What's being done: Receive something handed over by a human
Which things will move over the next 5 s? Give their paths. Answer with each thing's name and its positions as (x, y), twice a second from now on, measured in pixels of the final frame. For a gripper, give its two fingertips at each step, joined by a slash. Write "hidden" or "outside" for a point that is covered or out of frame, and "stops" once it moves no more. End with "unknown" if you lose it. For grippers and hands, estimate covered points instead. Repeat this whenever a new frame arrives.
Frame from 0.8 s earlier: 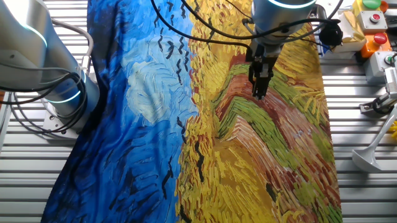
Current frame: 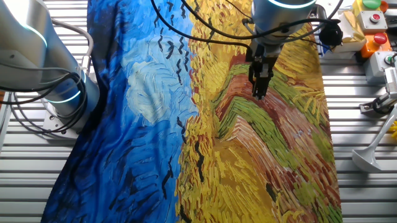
red pen-like tool: hidden hidden hidden hidden hidden hidden (210, 1) (229, 35) (243, 58) (246, 60) (249, 61)
gripper: (252, 61)/(256, 93) (252, 61)/(256, 93) (252, 61)/(256, 93) (252, 61)/(257, 93) (250, 72)/(256, 86) (253, 78)/(253, 79) (253, 79)/(253, 79) (252, 79)/(254, 80) (245, 75)/(262, 81) (243, 69)/(270, 81) (243, 69)/(270, 82)

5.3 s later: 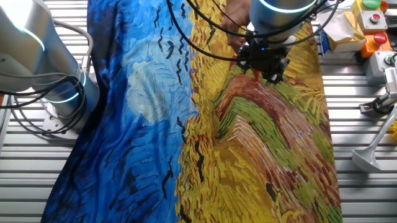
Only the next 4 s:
red pen-like tool: (251, 62) (252, 63) (254, 65) (256, 67) (260, 67) (261, 70) (265, 79) (272, 98) (275, 104)
gripper: (244, 69)/(270, 82) (244, 69)/(270, 82) (244, 69)/(270, 82) (248, 71)/(265, 80) (254, 74)/(259, 78) (254, 77)/(259, 80) (260, 91)/(266, 94) (271, 108)/(276, 111) (275, 115)/(280, 118)

